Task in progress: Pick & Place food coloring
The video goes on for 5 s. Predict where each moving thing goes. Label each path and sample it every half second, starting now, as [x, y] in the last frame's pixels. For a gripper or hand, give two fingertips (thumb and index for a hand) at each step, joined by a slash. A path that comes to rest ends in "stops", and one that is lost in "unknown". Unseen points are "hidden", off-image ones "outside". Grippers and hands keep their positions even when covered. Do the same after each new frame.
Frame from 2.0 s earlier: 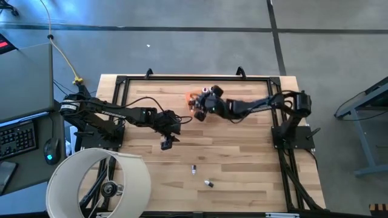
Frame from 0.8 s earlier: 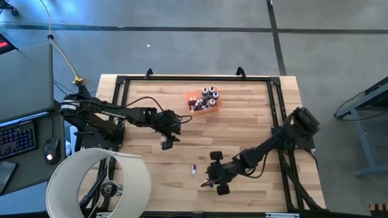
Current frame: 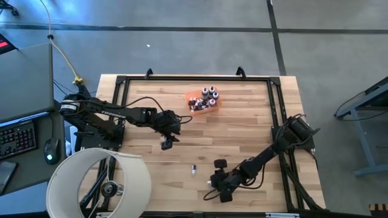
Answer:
green food coloring bottle: [212, 183] [198, 165] [192, 124] hidden hidden [192, 103] [192, 103] [192, 103] hidden hidden hidden
robot's left gripper: [180, 135]/[180, 141] [180, 136]/[179, 142] [181, 136]/[180, 142] [181, 136]/[180, 142] [187, 146]/[182, 152] [197, 162]/[191, 167] [200, 169]/[194, 172] [198, 170]/[193, 172] [200, 162]/[198, 163] [205, 108]/[205, 111] [202, 99]/[203, 101]
robot's right gripper: [212, 182]/[211, 177] [205, 159]/[205, 157] [195, 107]/[196, 104] [193, 105]/[194, 100] [202, 111]/[205, 104] [228, 120]/[231, 115] [229, 118]/[232, 114] [227, 119]/[230, 114] stops

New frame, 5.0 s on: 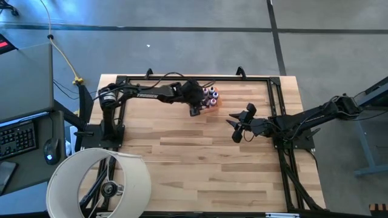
robot's left gripper: [202, 99]/[203, 101] [201, 99]/[202, 105] [181, 96]/[182, 104] [165, 108]/[165, 116] [156, 111]/[156, 120] stops
robot's right gripper: [226, 120]/[229, 115] [226, 120]/[229, 115] [233, 113]/[235, 107] [245, 117]/[246, 111] [245, 122]/[246, 116] [246, 114]/[249, 109] stops

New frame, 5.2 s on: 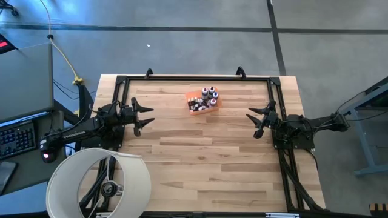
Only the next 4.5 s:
black computer mouse: [49, 150] [49, 150] [49, 150] [49, 150] [49, 150] [50, 150] [48, 154] [48, 157] stops
gloved human hand: outside outside outside outside [30, 153]/[35, 144] [34, 153]/[41, 145] [36, 156]/[44, 149] [35, 159]/[43, 151] stops

